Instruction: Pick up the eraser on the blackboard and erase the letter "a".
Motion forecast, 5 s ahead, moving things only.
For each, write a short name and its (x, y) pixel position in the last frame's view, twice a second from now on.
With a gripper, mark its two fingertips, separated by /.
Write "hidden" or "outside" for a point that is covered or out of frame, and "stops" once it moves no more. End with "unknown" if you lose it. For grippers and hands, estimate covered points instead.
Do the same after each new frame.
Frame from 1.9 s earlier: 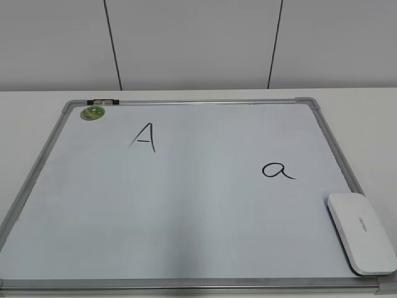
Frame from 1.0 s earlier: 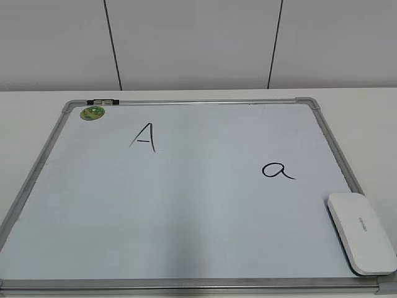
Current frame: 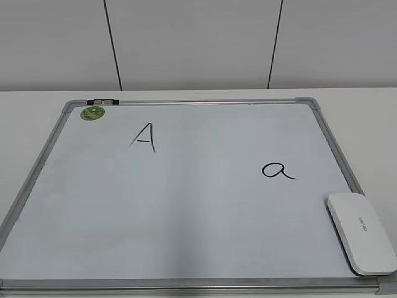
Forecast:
robot's left gripper: outside outside outside outside/(25, 152) (15, 148)/(48, 146) (25, 151)/(55, 149) (24, 153)/(52, 150) (32, 152)/(47, 150) (39, 157)/(50, 155) (42, 160)/(53, 158) (45, 158)/(53, 157)

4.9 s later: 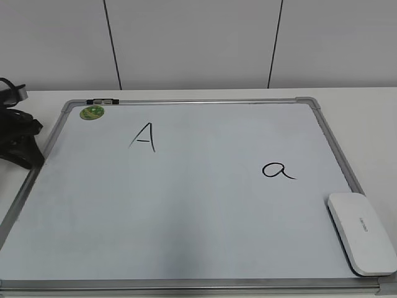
white eraser: (362, 233) (362, 233) (362, 233) (362, 233) (362, 233) (362, 233) (362, 233) (362, 233) (362, 233) (362, 233) (368, 218)
robot's right gripper: outside outside outside outside outside (363, 226)/outside (348, 232)/(390, 225) (339, 237)/(381, 234) (339, 244)/(376, 241) (341, 243)/(375, 241) (345, 228)/(379, 225)

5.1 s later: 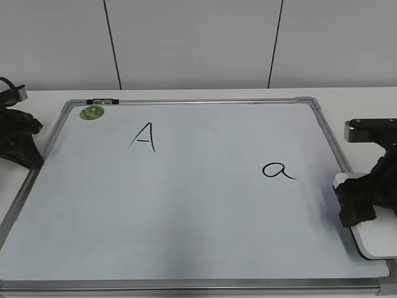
white eraser: (369, 215) (352, 167) (319, 150) (298, 165) (293, 170) (274, 176) (269, 175) (287, 163) (304, 151) (319, 143) (332, 138)
robot's right gripper: (347, 224)/(382, 221) (339, 161)/(372, 156) (297, 154)/(324, 148) (281, 171)/(305, 165) (277, 176)/(300, 169) (247, 188)/(270, 177) (248, 187)/(269, 173) (270, 178)/(292, 168) (290, 170)/(313, 162) (300, 138)/(327, 130) (328, 136)/(357, 131)

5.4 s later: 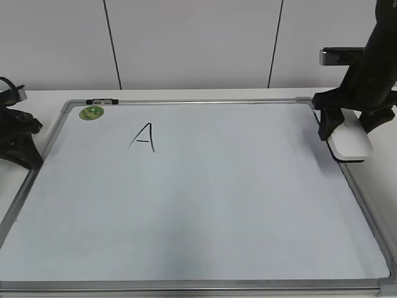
white eraser: (342, 133) (338, 147) (332, 152) (328, 155) stops
robot's left gripper: (48, 159)/(51, 158) (48, 159)/(51, 158) (48, 159)/(51, 158) (48, 159)/(51, 158) (47, 159)/(53, 157) (41, 131)/(62, 126) (0, 59)/(27, 56) outside outside stops
robot's right gripper: (324, 137)/(353, 136) (319, 150)/(348, 148) (315, 154)/(343, 153) (307, 162)/(339, 162) (313, 126)/(345, 125) (318, 88)/(350, 86) (355, 26)/(393, 25) outside outside outside outside

